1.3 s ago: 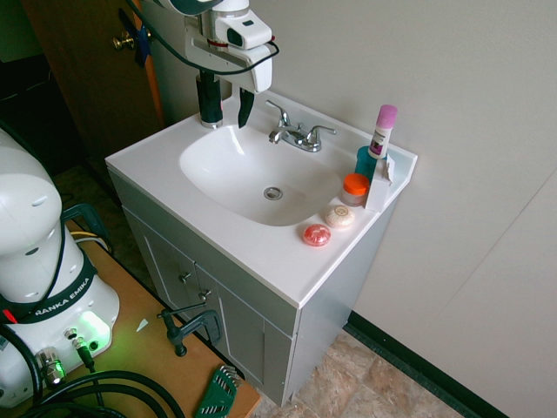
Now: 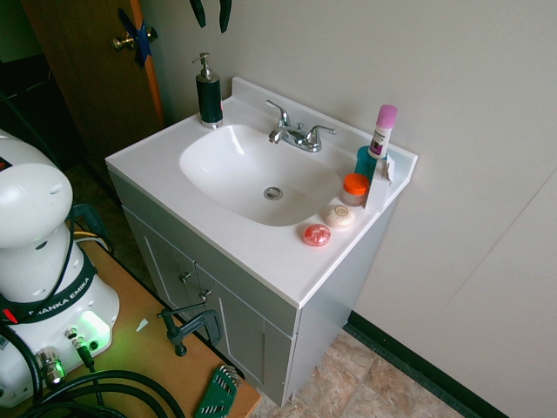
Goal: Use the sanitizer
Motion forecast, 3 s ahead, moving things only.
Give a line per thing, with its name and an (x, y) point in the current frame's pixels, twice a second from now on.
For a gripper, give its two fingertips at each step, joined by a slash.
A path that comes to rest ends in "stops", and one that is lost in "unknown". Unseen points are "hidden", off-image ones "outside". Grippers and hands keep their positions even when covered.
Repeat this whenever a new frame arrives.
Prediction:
gripper: (165, 130)/(143, 126) (150, 135)/(140, 133) (144, 141)/(142, 141) (146, 144)/(146, 144) (146, 150)/(146, 150) (143, 154)/(143, 154) (161, 115)/(161, 115)

